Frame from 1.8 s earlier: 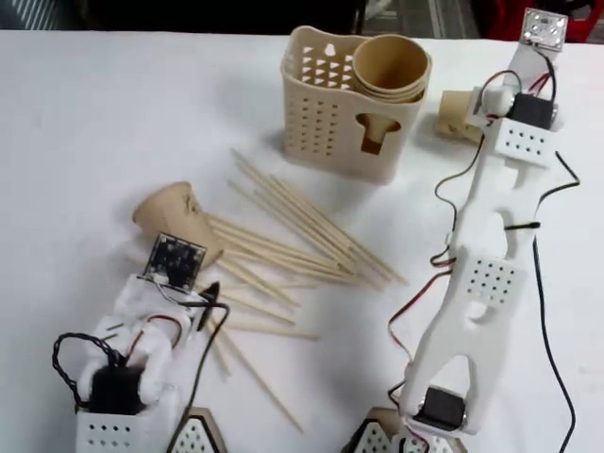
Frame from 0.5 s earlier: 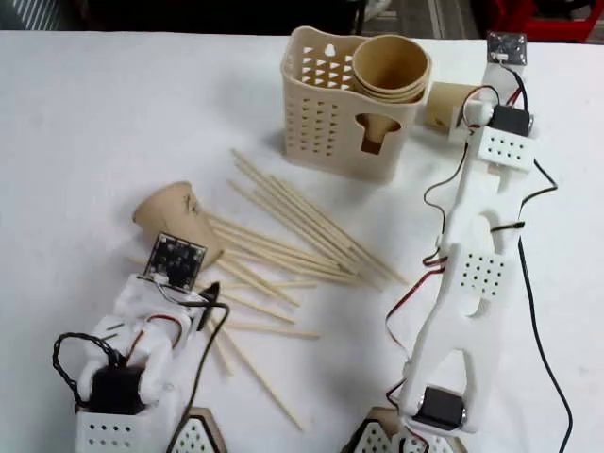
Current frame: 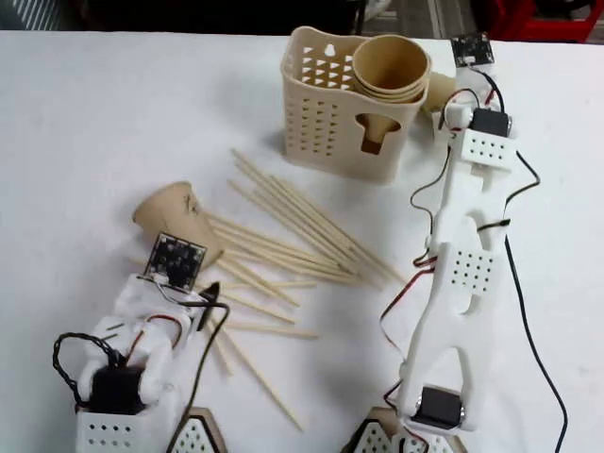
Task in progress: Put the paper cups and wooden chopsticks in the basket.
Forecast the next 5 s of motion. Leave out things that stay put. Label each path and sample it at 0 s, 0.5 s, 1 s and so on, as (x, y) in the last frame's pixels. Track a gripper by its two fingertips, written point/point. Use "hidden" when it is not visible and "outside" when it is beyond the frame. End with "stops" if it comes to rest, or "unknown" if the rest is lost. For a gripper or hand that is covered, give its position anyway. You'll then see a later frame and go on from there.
brown paper cup: (453, 101) (477, 104) (511, 53) (489, 40) (468, 40) (438, 47) (403, 57) (390, 66) stops
left gripper: (191, 276)/(216, 282) (191, 276)/(216, 282) (191, 276)/(216, 282) (191, 276)/(216, 282) (191, 276)/(216, 282) (191, 276)/(216, 282) (191, 276)/(216, 282) (191, 276)/(216, 282) (190, 276)/(215, 281) (141, 250)/(182, 253) (119, 219)/(174, 227)
right gripper: (452, 109)/(476, 110) (474, 109)/(491, 110) (508, 59)/(525, 59) (469, 45)/(485, 40) (437, 43)/(453, 38) (415, 49)/(432, 43) (394, 57)/(413, 50) (390, 91)/(412, 83) (386, 186)/(407, 177) (390, 237)/(408, 230) (393, 245)/(411, 240)

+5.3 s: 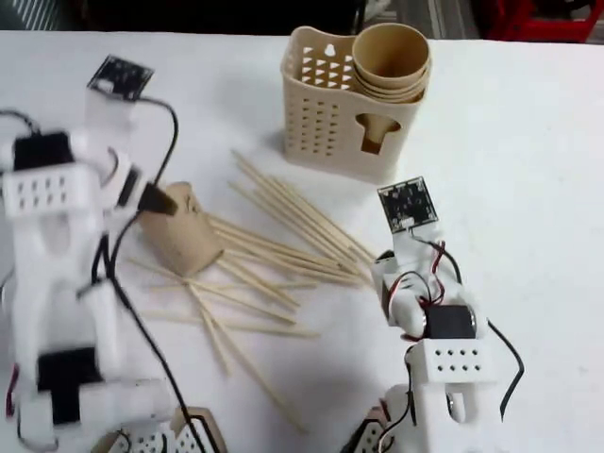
brown paper cup: (179, 227) (178, 228) (174, 227) (169, 198) (211, 120) (276, 87) (341, 54) (393, 30) (390, 39) (391, 45) (401, 42)
wooden chopstick: (198, 302) (196, 303) (190, 306) (175, 312) stops
left gripper: (121, 193)/(176, 209) (147, 197)/(193, 211) (170, 199)/(206, 210) (187, 182)/(208, 190) (229, 131)/(247, 143) (286, 104)/(304, 116) (343, 78)/(361, 89) (388, 56)/(405, 68) (382, 55)/(399, 66) (384, 55)/(400, 66) (393, 60)/(409, 71)

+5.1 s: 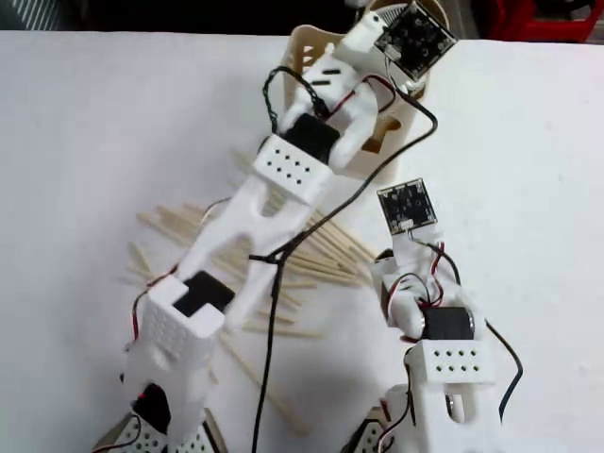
brown paper cup: (404, 42) (394, 53) (390, 65) stops
wooden chopstick: (293, 205) (293, 205) (293, 205) (293, 205) (293, 205) (293, 205) (293, 205) (293, 205) (293, 205) (292, 209) (290, 222)
left gripper: (395, 61)/(412, 73) (386, 55)/(402, 66) (386, 64)/(407, 79) (355, 60)/(383, 75) (252, 74)/(287, 87) (179, 119)/(213, 128) (155, 175)/(182, 180) (130, 231)/(150, 232) (124, 255)/(141, 254) stops
right gripper: (393, 247)/(411, 242) (393, 247)/(411, 242) (393, 247)/(411, 242) (393, 247)/(411, 242) (392, 248)/(410, 243) (373, 247)/(391, 239) (343, 242)/(361, 230) (312, 238)/(331, 222) (287, 229)/(308, 208) (277, 226)/(300, 202) (277, 233)/(297, 213)

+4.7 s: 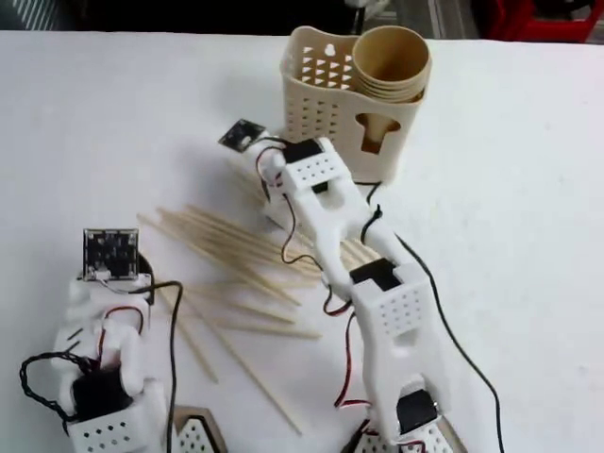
wooden chopstick: (292, 211) (290, 229) (289, 236) (284, 237) (279, 237) (267, 217) (255, 193) (250, 165) (259, 196) (267, 216) (272, 222)
wooden chopstick: (295, 218) (293, 233) (291, 239) (286, 240) (280, 241) (270, 223) (260, 201) (255, 172) (264, 202) (270, 222) (272, 226)
wooden chopstick: (318, 241) (310, 243) (305, 244) (300, 245) (294, 245) (285, 227) (275, 205) (268, 177) (276, 207) (281, 226) (283, 228)
wooden chopstick: (293, 228) (290, 238) (287, 243) (282, 244) (276, 244) (270, 227) (264, 205) (258, 176) (263, 205) (266, 224) (265, 226)
right gripper: (277, 226)/(299, 203) (278, 237)/(296, 220) (279, 240)/(293, 225) (274, 240)/(286, 226) (266, 241)/(275, 230) (263, 224)/(271, 214) (261, 204)/(268, 194) (256, 177)/(263, 168) (258, 203)/(266, 193) (260, 221)/(270, 209) (264, 226)/(276, 212)

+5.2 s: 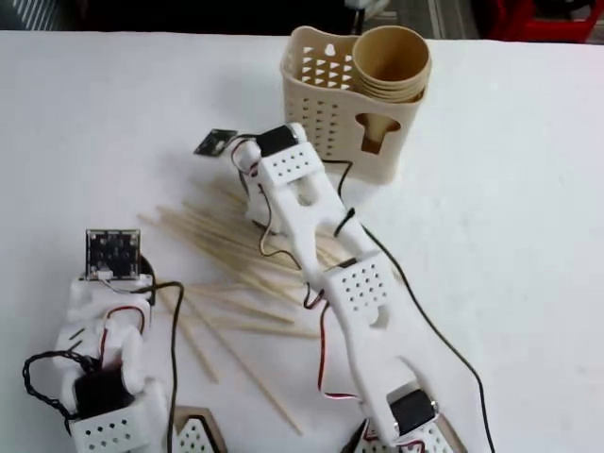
wooden chopstick: (274, 224) (270, 211) (286, 229) (285, 229) (283, 199) hidden hidden hidden hidden (309, 54) (309, 54)
wooden chopstick: (273, 227) (278, 221) (287, 233) (286, 233) (286, 204) hidden hidden hidden hidden (308, 63) (308, 63)
right gripper: (265, 228)/(278, 213) (268, 220)/(278, 208) (274, 231)/(282, 220) (275, 232)/(282, 222) (275, 202)/(283, 193) (289, 136)/(297, 128) (305, 60)/(315, 54) (315, 52)/(324, 47) (318, 59)/(334, 53) (300, 102)/(320, 91) (267, 186)/(285, 170)

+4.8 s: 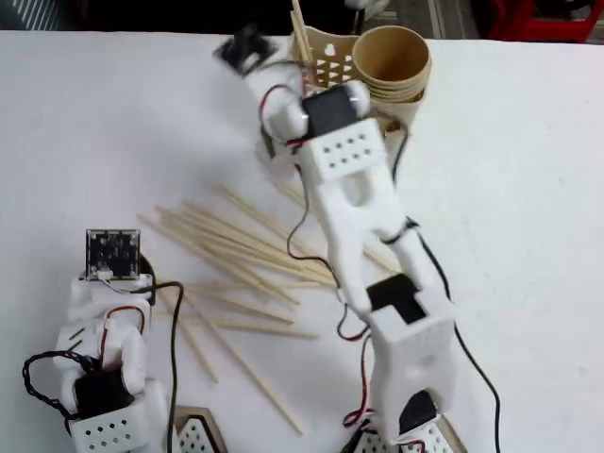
wooden chopstick: (282, 229) (282, 229) (284, 228) (280, 209) (296, 154) hidden hidden (312, 52) hidden (312, 59) (312, 59)
right gripper: (282, 143)/(302, 128) (263, 211)/(280, 195) (265, 224)/(277, 211) (265, 204)/(273, 195) (275, 142)/(284, 133) (302, 62)/(311, 55) (314, 53)/(327, 47) (313, 77)/(331, 68) (298, 141)/(317, 127) (293, 201)/(310, 185) (308, 217)/(325, 201)

